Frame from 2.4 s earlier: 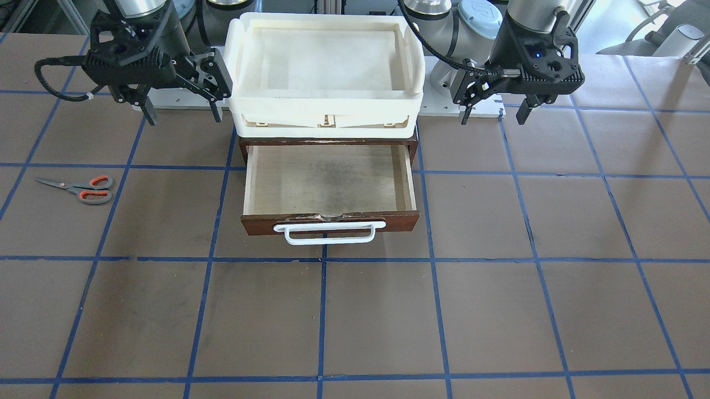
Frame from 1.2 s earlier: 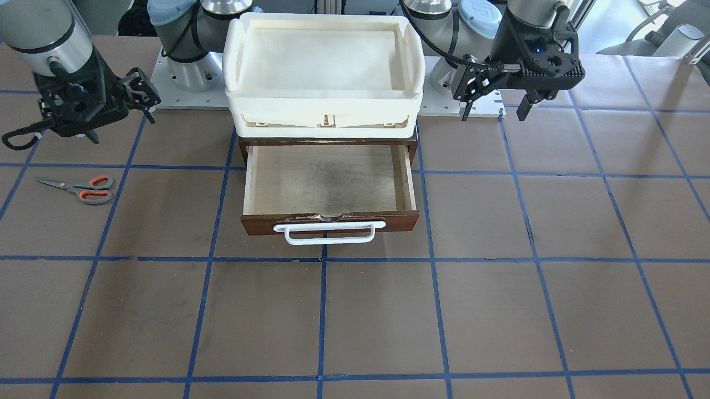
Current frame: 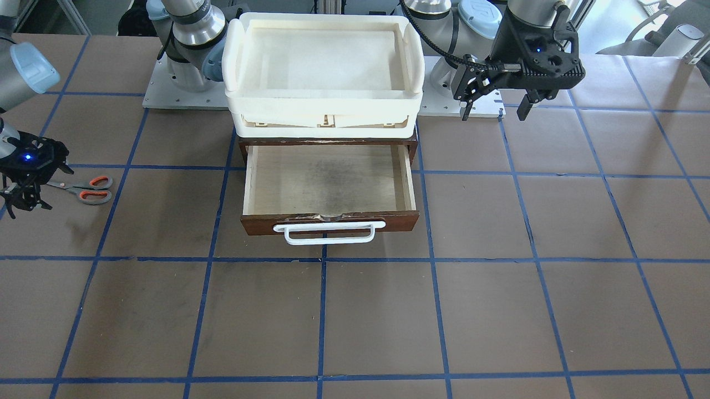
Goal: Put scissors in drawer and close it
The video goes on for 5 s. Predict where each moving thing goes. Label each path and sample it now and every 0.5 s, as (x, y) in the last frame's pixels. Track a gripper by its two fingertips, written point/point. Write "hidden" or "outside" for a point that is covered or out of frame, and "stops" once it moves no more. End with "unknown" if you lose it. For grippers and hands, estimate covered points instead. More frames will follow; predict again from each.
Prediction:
scissors with orange and grey handles: (80, 190) (80, 190) (80, 190) (78, 190) (71, 190) (69, 188) (101, 178) (133, 167) (214, 168) (317, 173) (341, 175)
robot's right gripper: (75, 157)/(59, 190) (82, 156)/(70, 186) (84, 155)/(74, 184) (83, 161)/(77, 178) (79, 164)/(76, 175) (57, 166)/(52, 178) (37, 165)/(32, 179) (109, 160)/(105, 177) (231, 153)/(230, 169) (321, 159)/(320, 173) (349, 163)/(349, 177)

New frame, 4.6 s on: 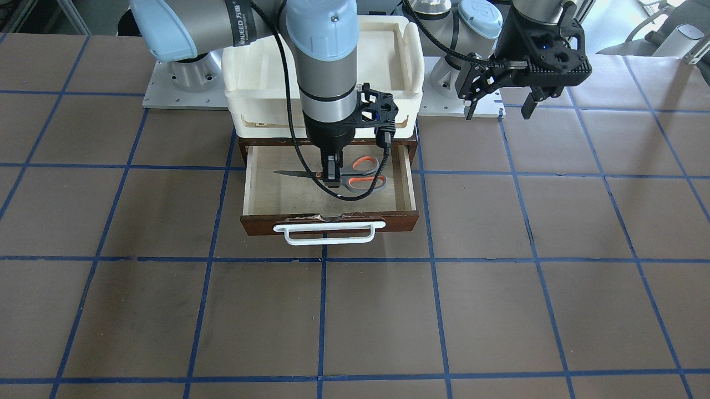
scissors with orange and grey handles: (338, 174) (341, 176) (344, 177) (346, 180) (346, 185) (346, 190) stops
robot's left gripper: (523, 109)/(470, 111) (523, 109)/(469, 111) (523, 109)/(470, 111) (523, 109)/(470, 111) (524, 109)/(471, 112) (523, 109)/(470, 110) (522, 120)/(469, 122) (511, 151)/(459, 154) (474, 185)/(423, 190) (438, 216)/(390, 222) (400, 239)/(355, 246)
robot's right gripper: (333, 160)/(333, 175) (349, 163)/(349, 177) (344, 162)/(344, 176) (343, 161)/(343, 176) (340, 148)/(340, 187) (303, 148)/(292, 192) (233, 135)/(198, 177) (211, 130)/(154, 154) (205, 134)/(142, 139) stops

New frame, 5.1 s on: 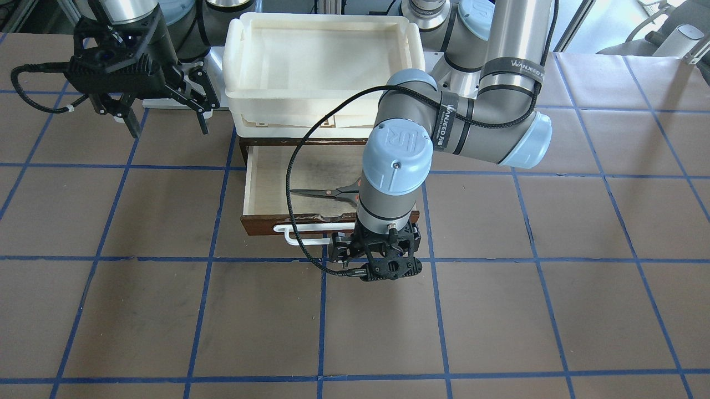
scissors with orange and grey handles: (346, 192) (346, 192) (346, 189) (346, 186) (346, 183) (346, 178) (346, 173) (346, 168) hidden hidden hidden
wooden drawer with white handle: (330, 192) (330, 192) (330, 190) (330, 187) (330, 185) (330, 182) (330, 178) (330, 174) (330, 169) (329, 165) (329, 163)
robot's left gripper: (394, 242)/(350, 249) (386, 243)/(344, 250) (388, 231)/(346, 238) (388, 224)/(347, 232) (387, 218)/(346, 226) (391, 206)/(349, 215) (394, 197)/(353, 205) (395, 188)/(354, 197) (396, 179)/(355, 188) (398, 168)/(357, 177) (398, 162)/(358, 170)
robot's right gripper: (205, 135)/(143, 139) (209, 140)/(147, 145) (212, 144)/(152, 148) stops

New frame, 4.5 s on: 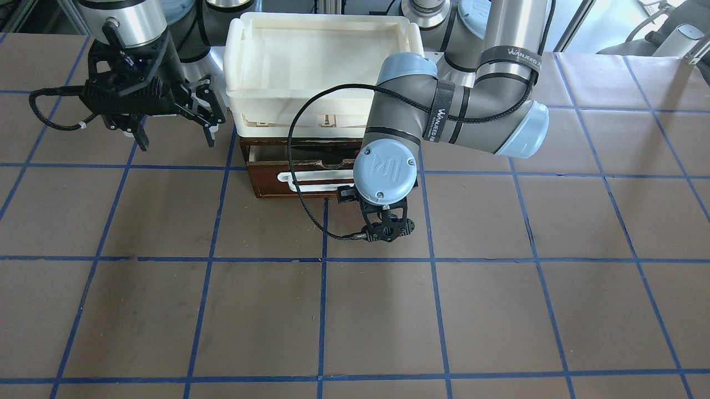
robot's left gripper: (398, 169)/(357, 177) (398, 162)/(358, 170) (395, 157)/(356, 165) (395, 152)/(356, 160) (396, 151)/(356, 158) (395, 172)/(354, 180) (426, 205)/(379, 208) (498, 205)/(442, 197) (542, 177)/(484, 171) (545, 153)/(488, 149) (548, 149)/(492, 146)

